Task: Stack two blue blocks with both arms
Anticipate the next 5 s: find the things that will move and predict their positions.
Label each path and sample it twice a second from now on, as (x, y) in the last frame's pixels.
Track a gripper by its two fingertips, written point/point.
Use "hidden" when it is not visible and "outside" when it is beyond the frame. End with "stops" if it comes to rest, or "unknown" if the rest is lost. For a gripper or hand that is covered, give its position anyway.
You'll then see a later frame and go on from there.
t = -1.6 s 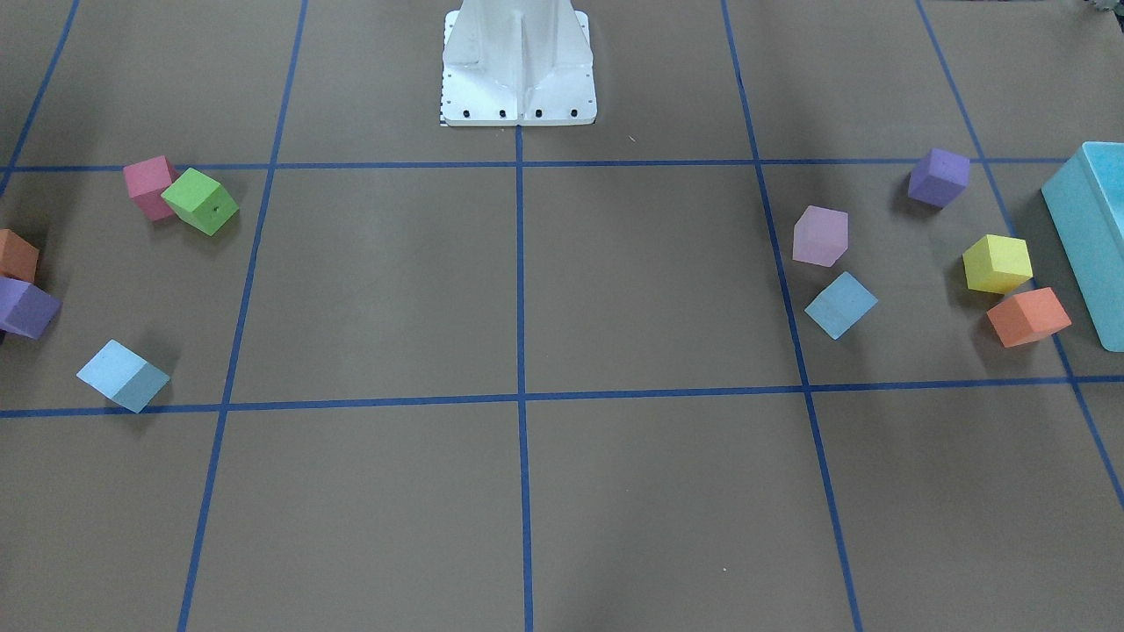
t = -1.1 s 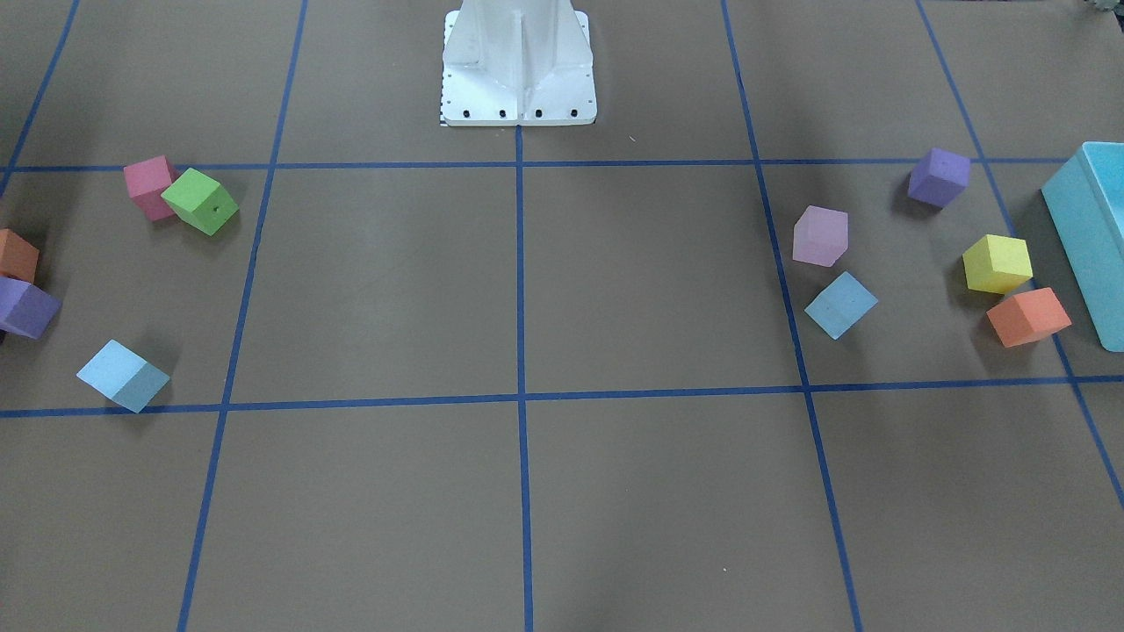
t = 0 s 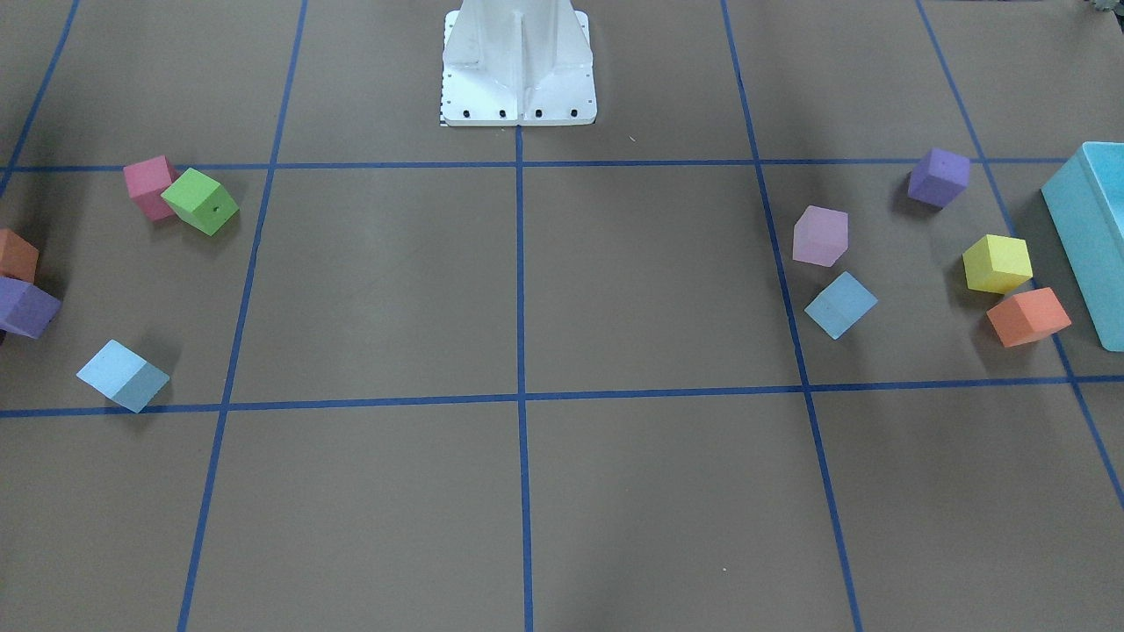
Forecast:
light blue block: (123, 376) (123, 376) (123, 376) (123, 376) (123, 376) (123, 376) (129, 376) (135, 377) (204, 373) (311, 346) (426, 309)
robot's right gripper: outside (45, 333)/outside (132, 357)/(65, 344) (142, 376)/(78, 359) (151, 381)/(89, 362) (148, 388)/(86, 368) (159, 388)/(96, 369) (156, 389)/(114, 377) (249, 379)/(206, 374) (420, 332)/(378, 334) (508, 289)/(468, 290)

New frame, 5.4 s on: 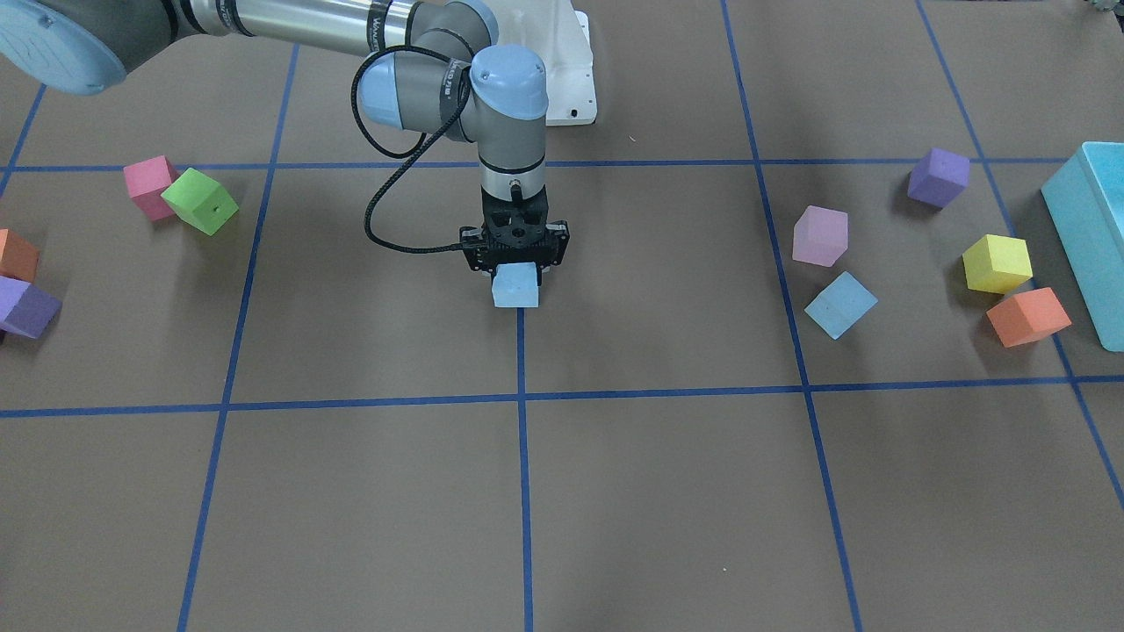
robot's left gripper: outside outside outside outside outside outside outside/(1085, 280) (985, 327)/(916, 290) (917, 338)/(856, 304) (892, 327)/(837, 291) (878, 322)/(825, 286)
robot's right gripper: (535, 286)/(497, 288) (538, 283)/(500, 286) (544, 281)/(498, 285) (547, 269)/(483, 273) (451, 303)/(374, 307) (225, 352)/(133, 367) outside outside outside stops

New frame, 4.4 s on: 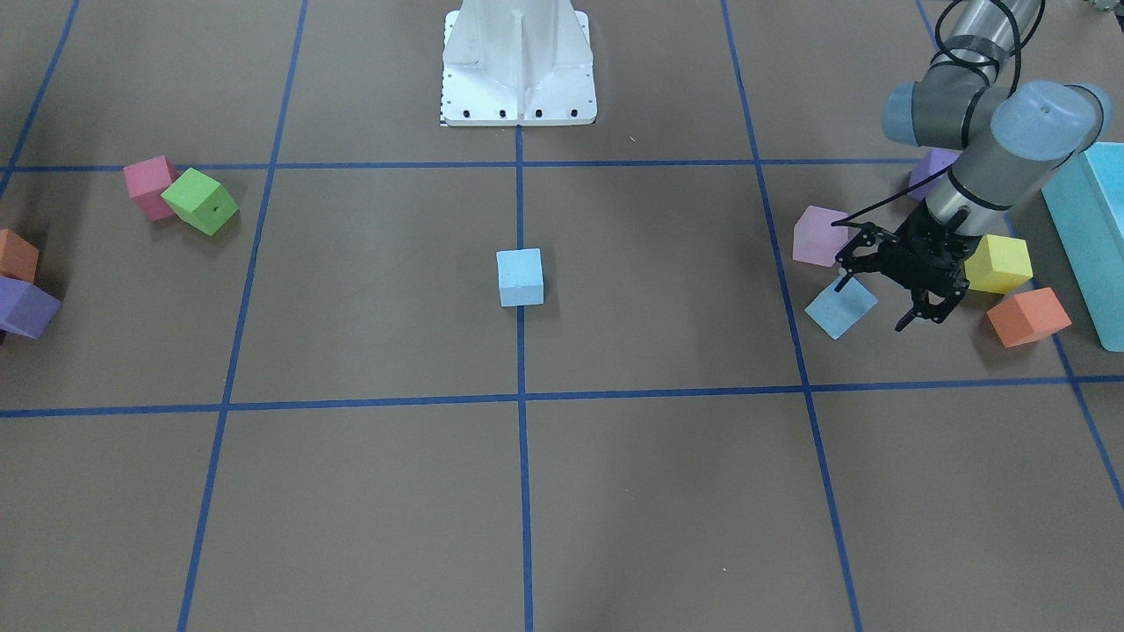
light blue block: (841, 304) (841, 304) (841, 304) (826, 301) (778, 293) (730, 284) (667, 273) (595, 261) (524, 249) stops
robot's left gripper: (895, 328)/(840, 292) (878, 323)/(826, 286) (869, 321)/(818, 284) (860, 320)/(817, 289) (836, 311)/(806, 290) (765, 303)/(729, 290) (630, 243)/(592, 240) (547, 237)/(508, 241) (536, 248)/(498, 252) stops

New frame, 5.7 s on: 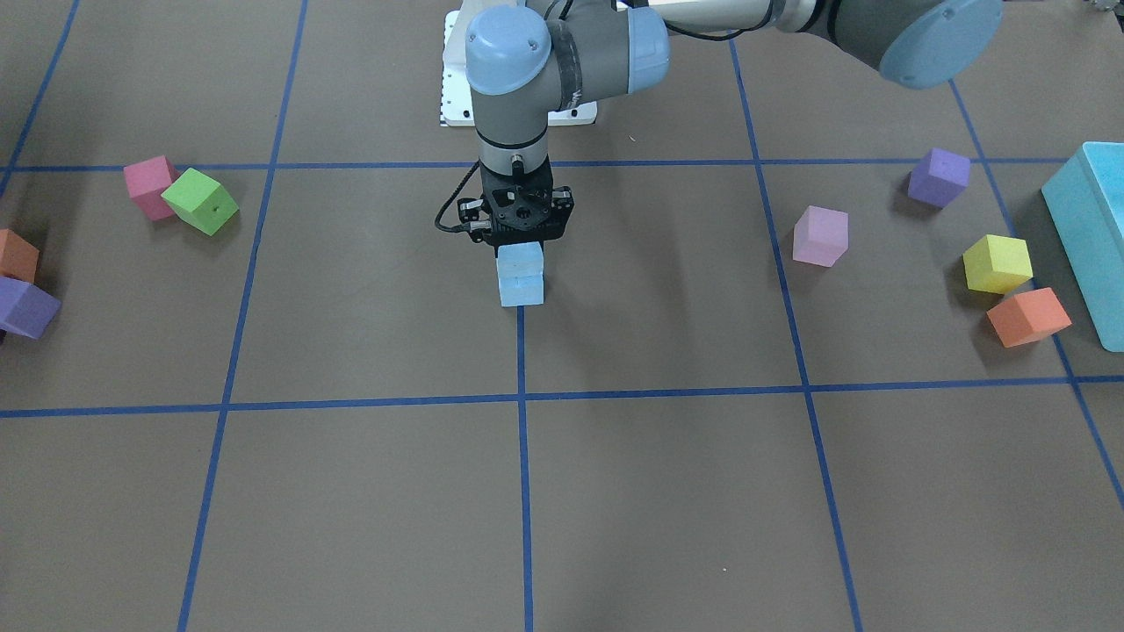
robot's left gripper: (537, 251)/(500, 256) (536, 251)/(498, 254) (536, 252)/(498, 255) (538, 253)/(499, 255) (548, 249)/(486, 252) (604, 242)/(534, 237) (819, 264)/(742, 249) (1118, 271)/(1034, 248) outside outside outside

